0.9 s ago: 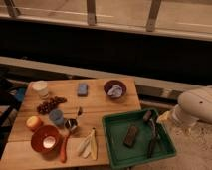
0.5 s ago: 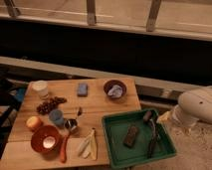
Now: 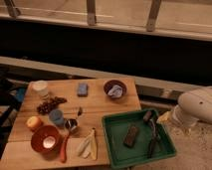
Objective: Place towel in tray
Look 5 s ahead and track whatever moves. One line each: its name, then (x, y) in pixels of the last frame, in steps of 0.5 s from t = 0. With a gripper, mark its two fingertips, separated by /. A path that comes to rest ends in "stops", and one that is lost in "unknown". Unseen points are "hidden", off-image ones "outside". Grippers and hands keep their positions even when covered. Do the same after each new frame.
robot's right gripper: (161, 122)/(188, 134) (161, 122)/(188, 134) (161, 122)/(188, 134) (156, 116)/(182, 126) (136, 105)/(160, 112) (138, 105)/(162, 112) (131, 97)/(154, 102) (122, 88)/(144, 92) (112, 81)/(132, 85) (113, 81)/(133, 84) (109, 80)/(128, 84)

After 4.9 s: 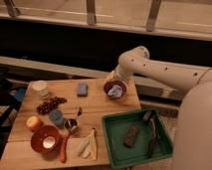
light blue towel: (115, 92) (115, 92) (115, 92) (115, 92) (115, 92) (115, 91) (113, 91) (113, 91) (117, 95) (122, 102) (127, 121)
robot's right gripper: (110, 80)/(129, 84) (108, 80)/(126, 85) (103, 79)/(120, 85) (104, 79)/(121, 85) (109, 82)/(124, 90) (110, 84)/(125, 93) (113, 89)/(120, 92) (116, 89)/(117, 90) (118, 86)/(120, 86) (128, 98)/(129, 98) (135, 116)/(137, 117)

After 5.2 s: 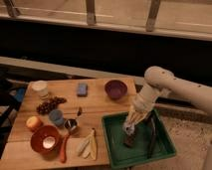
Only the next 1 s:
light blue towel: (129, 128) (124, 129) (119, 130)
robot's right gripper: (131, 122)/(135, 123) (114, 121)/(129, 127) (112, 120)/(127, 126)

